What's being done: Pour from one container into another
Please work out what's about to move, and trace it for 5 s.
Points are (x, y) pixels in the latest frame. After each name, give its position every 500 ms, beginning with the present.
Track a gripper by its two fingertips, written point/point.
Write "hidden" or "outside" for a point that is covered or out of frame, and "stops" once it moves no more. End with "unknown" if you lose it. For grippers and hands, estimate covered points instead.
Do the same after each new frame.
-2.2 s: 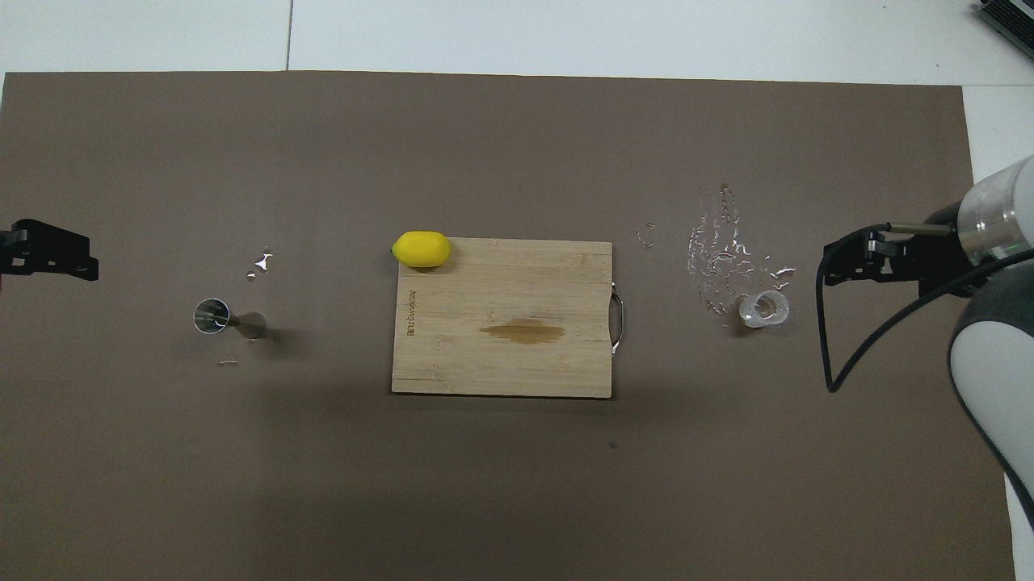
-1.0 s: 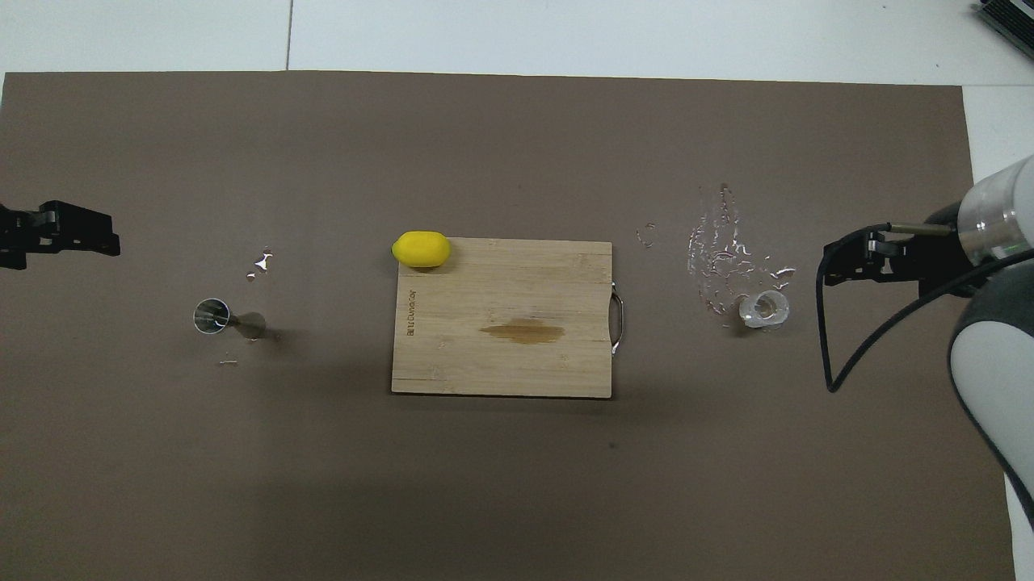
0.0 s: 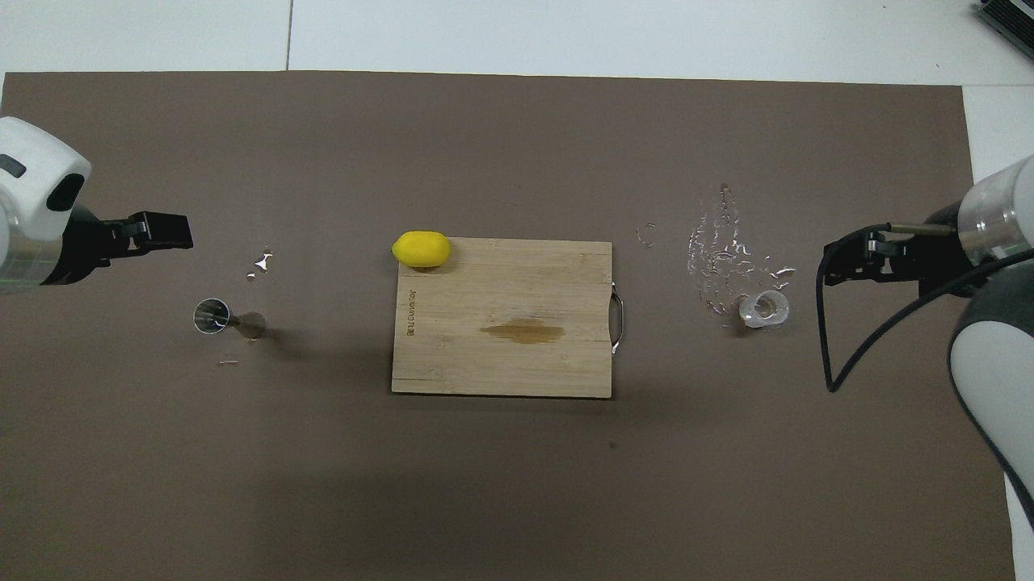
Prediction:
robot's left gripper: (184, 239)/(107, 257) (224, 268)/(152, 283) (281, 297)/(208, 303) (262, 298)/(193, 295) (225, 276)/(177, 255) (213, 278)/(191, 237) (208, 307)/(209, 252) (204, 330)/(205, 270) (219, 348)/(222, 288) (210, 354)/(212, 293) (212, 350)/(212, 294)

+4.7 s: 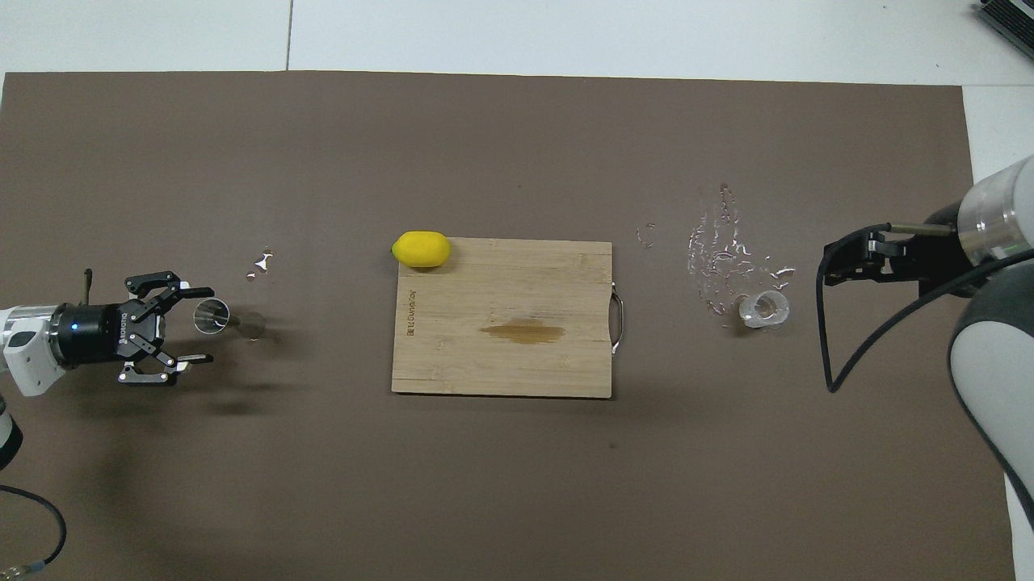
metal jigger: (228, 320) (228, 320) (226, 315) (253, 309) (338, 306) (418, 301) (506, 298) (546, 306) stops
robot's left gripper: (208, 354)/(210, 293) (214, 343)/(213, 299) (212, 331)/(210, 299) (252, 323)/(252, 290) (344, 319)/(347, 284) (419, 314)/(420, 279) (512, 306)/(506, 273) (561, 321)/(552, 289) (556, 317)/(546, 285) (551, 325)/(534, 274) (483, 313)/(466, 252)
robot's right gripper: (920, 287)/(831, 276) (920, 287)/(831, 276) (920, 287)/(831, 276) (920, 287)/(831, 276) (920, 287)/(831, 276) (920, 287)/(831, 276) (920, 289)/(832, 278) (926, 296)/(840, 272) (876, 326)/(822, 264) (843, 325)/(816, 262) (806, 321)/(791, 263)

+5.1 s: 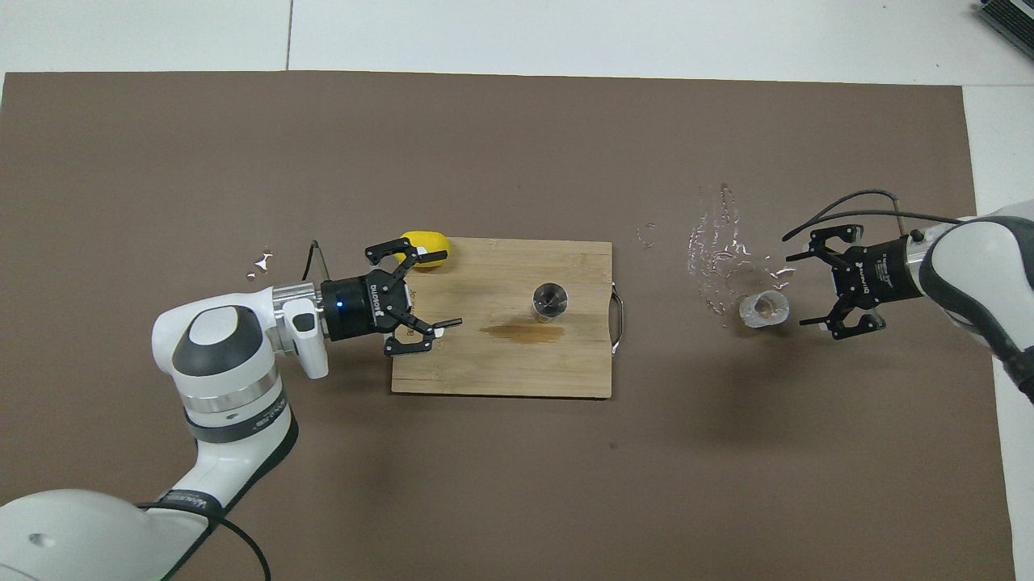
small clear glass: (764, 308) (764, 308) (760, 301) (724, 284) (688, 267) (609, 266) (583, 278) (571, 285) hidden hidden hidden
robot's left gripper: (462, 315)/(447, 254) (314, 345)/(312, 282) (156, 363)/(164, 296) (67, 348)/(78, 281) (20, 319)/(23, 253) (90, 282)/(71, 226) (62, 272)/outside (3, 274)/outside (2, 282)/outside (16, 290)/outside outside
robot's right gripper: (802, 319)/(789, 262) (787, 325)/(777, 269) (766, 319)/(759, 276) (752, 302)/(748, 271) (681, 282)/(677, 249) (613, 284)/(608, 250) (593, 292)/(584, 258) (595, 296)/(580, 264) (593, 296)/(574, 266) stops

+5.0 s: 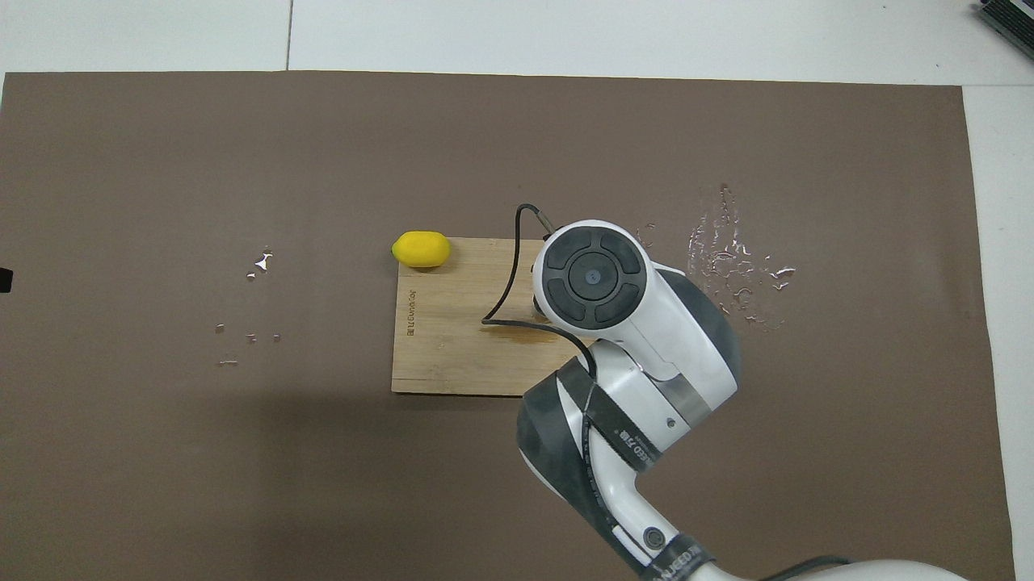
small clear glass: hidden (576, 291) (633, 266) (719, 271) (738, 291) (744, 301) stops
robot's left gripper: outside (3, 272)/outside (1, 274)/outside (5, 271)/outside (14, 270)/outside (17, 270)/outside (20, 269)/outside (33, 269)/outside stops
robot's right gripper: (589, 301)/(571, 271) (592, 302)/(579, 269) (639, 282)/(630, 249) (724, 286)/(716, 255) (745, 305)/(738, 275) (747, 314)/(741, 284) (758, 320)/(751, 284) (786, 323)/(777, 265) (813, 314)/(780, 264) (845, 271)/(783, 247) (912, 253)/(829, 234)

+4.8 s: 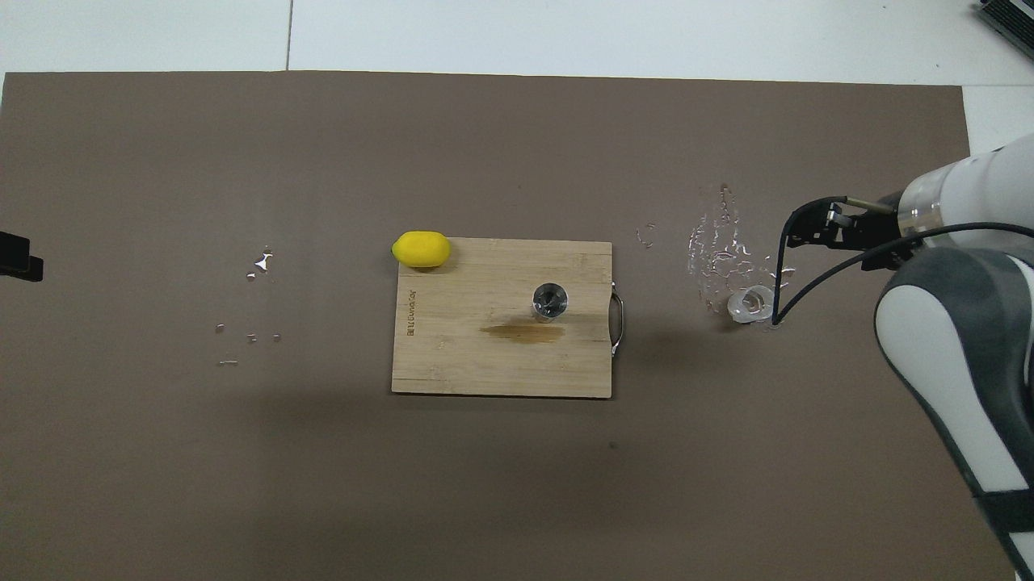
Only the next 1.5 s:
robot's left gripper: (29, 269)/outside (31, 269)/outside (35, 270)/outside (61, 268)/outside
robot's right gripper: (891, 254)/(814, 233) (931, 264)/(841, 250) (918, 277)/(828, 267) (922, 280)/(831, 270)

